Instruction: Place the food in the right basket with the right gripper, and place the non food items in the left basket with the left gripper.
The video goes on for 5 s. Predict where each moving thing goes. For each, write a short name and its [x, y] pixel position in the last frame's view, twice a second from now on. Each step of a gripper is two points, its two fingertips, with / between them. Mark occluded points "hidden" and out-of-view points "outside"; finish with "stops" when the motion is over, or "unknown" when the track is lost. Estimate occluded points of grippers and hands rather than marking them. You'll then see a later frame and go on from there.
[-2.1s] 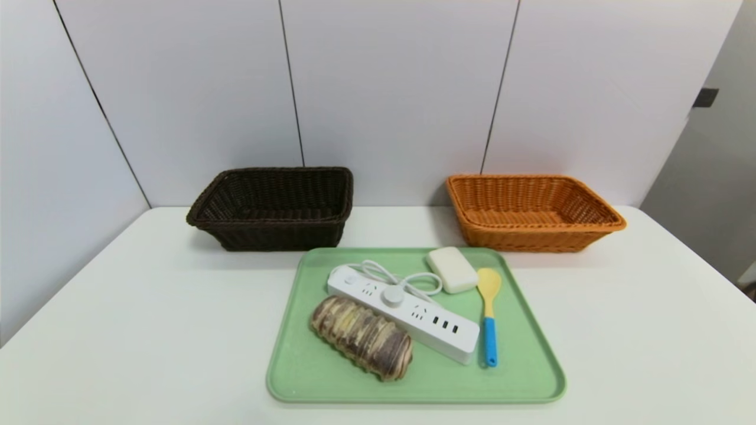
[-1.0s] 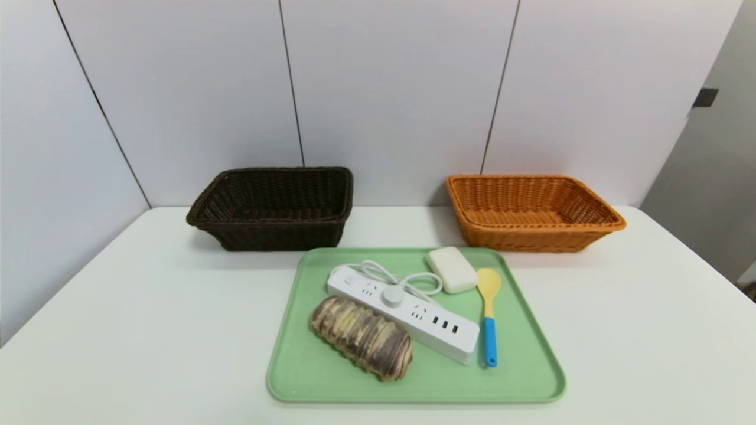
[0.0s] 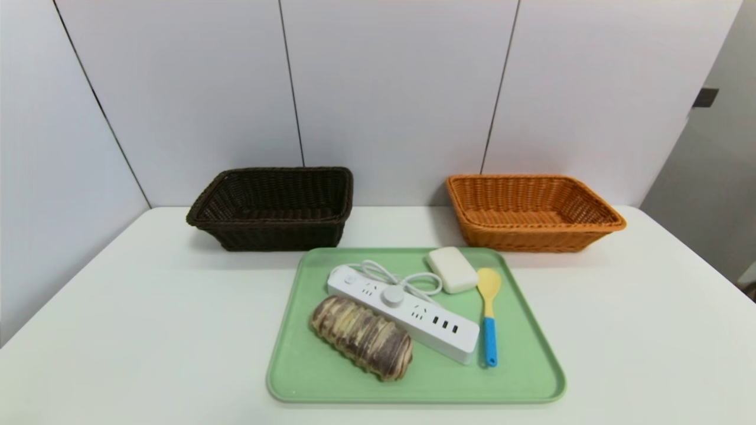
robot's left gripper: outside [26, 365]/[106, 354] [98, 271]/[168, 264] [155, 273]/[215, 269] [151, 278]/[213, 274] [141, 280]/[205, 276] stops
robot's right gripper: outside [741, 368]/outside [657, 260]/[727, 248] [520, 265]/[572, 240] [424, 297]/[476, 261] [360, 311]/[414, 268] [327, 354]/[381, 302] [327, 376]/[378, 322] [327, 372]/[378, 319] [332, 367]/[383, 315] [334, 369]/[385, 318]

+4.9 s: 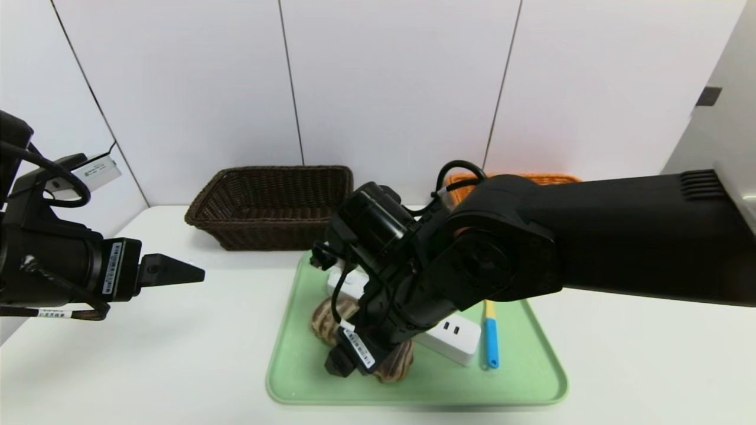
striped bread roll: [361, 338] [361, 338] [361, 338] [354, 345] [350, 330] [390, 262] [469, 189] [521, 172] [538, 175] [529, 207] [524, 218]
robot's right gripper: [334, 367]/[385, 316] [336, 373]/[385, 323] [340, 374]/[382, 330] [361, 351]/[363, 348] [358, 335]/[360, 334] [391, 265]/[393, 264] [477, 191]/[478, 190] [536, 167]/[537, 167] [555, 175]/[556, 174] [546, 191]/[549, 186] [534, 203]/[549, 178]

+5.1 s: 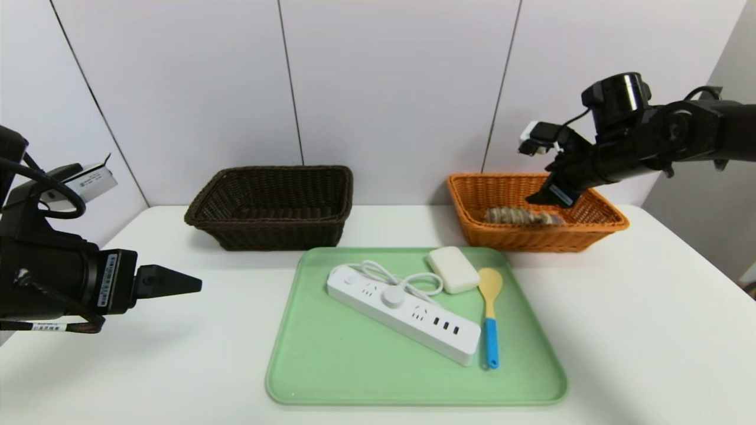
robot's left gripper: [134, 288]/[197, 283] [134, 285]/[198, 280] [160, 252]/[219, 253] [227, 238]/[276, 262] [307, 223]/[344, 264] [351, 236]/[369, 292] [379, 249]/[380, 313] [402, 257]/[412, 317] [405, 264]/[415, 319] [404, 265]/[411, 317] [398, 265]/[402, 319]
robot's right gripper: [532, 199]/[551, 171] [545, 177]/[579, 152] [575, 169]/[631, 171] [604, 216]/[670, 224] [618, 248]/[687, 256] [625, 262]/[695, 270] [635, 281]/[706, 289] [644, 293]/[716, 300] [643, 304]/[716, 311] stops

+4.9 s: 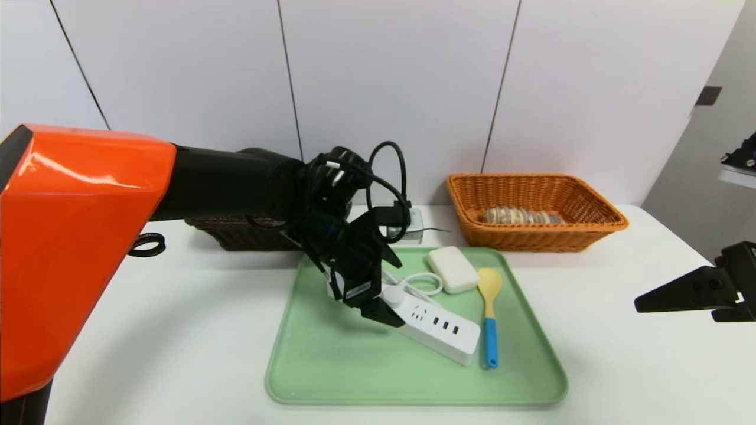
white power strip: [403, 309] [403, 309] [403, 309] [402, 311] [402, 306] [400, 300] [392, 296] [384, 291] [369, 272] [340, 227] [300, 196]
robot's left gripper: [399, 266]/[403, 320] [397, 268]/[402, 322] [397, 277]/[399, 332] [399, 280]/[401, 334] [399, 284]/[401, 329] [395, 286]/[397, 317] [388, 283]/[389, 313] [382, 279]/[382, 306] [370, 261]/[370, 291] [332, 213]/[335, 242] [274, 165]/[282, 187]

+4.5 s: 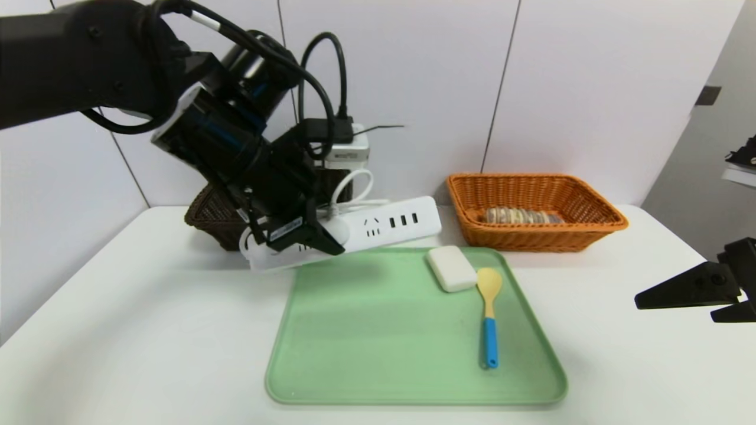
white power strip: [343, 229] [303, 198] [263, 168] [260, 171] [265, 181] [279, 204] [279, 204] [279, 204] [279, 204] [279, 204] hidden
robot's left gripper: [336, 216]/[339, 245] [276, 166]/[284, 188] [256, 160]/[261, 182] [254, 163]/[259, 184] [261, 168]/[266, 192] [261, 161]/[271, 195] [262, 143]/[290, 169] [278, 178]/[328, 182] [313, 214]/[376, 211] [370, 231]/[432, 224] [411, 245]/[471, 241]
robot's right gripper: [643, 306]/[715, 316] [646, 308]/[716, 318] [650, 312]/[720, 322] [650, 321]/[721, 330] [649, 319]/[720, 328] [649, 318]/[721, 327] [646, 313]/[717, 322] [628, 297]/[695, 307] [623, 295]/[691, 306] [623, 296]/[690, 306] [627, 301]/[695, 312]

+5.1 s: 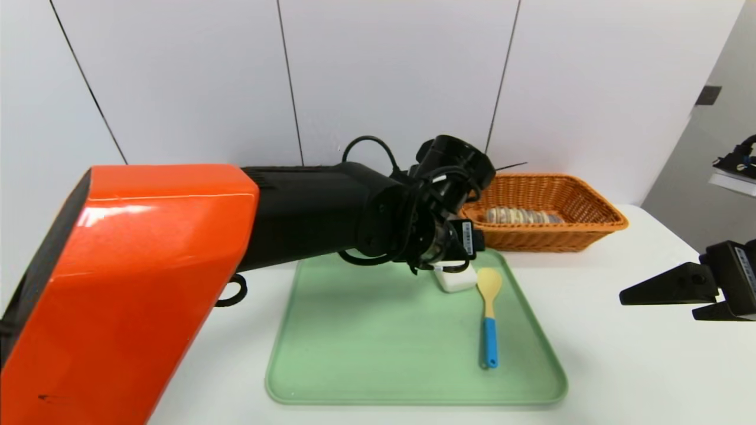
robot's left gripper: [414, 246]/[473, 243] [424, 250]/[481, 250] [422, 255]/[476, 258] [418, 253]/[472, 258] [426, 255]/[480, 261] [427, 259]/[480, 266] [419, 257]/[470, 264] [422, 258]/[462, 263] [426, 260]/[456, 264] [425, 256]/[455, 260] [423, 249]/[454, 253]
robot's right gripper: [627, 302]/[696, 314] [630, 311]/[699, 322] [635, 321]/[705, 331] stops

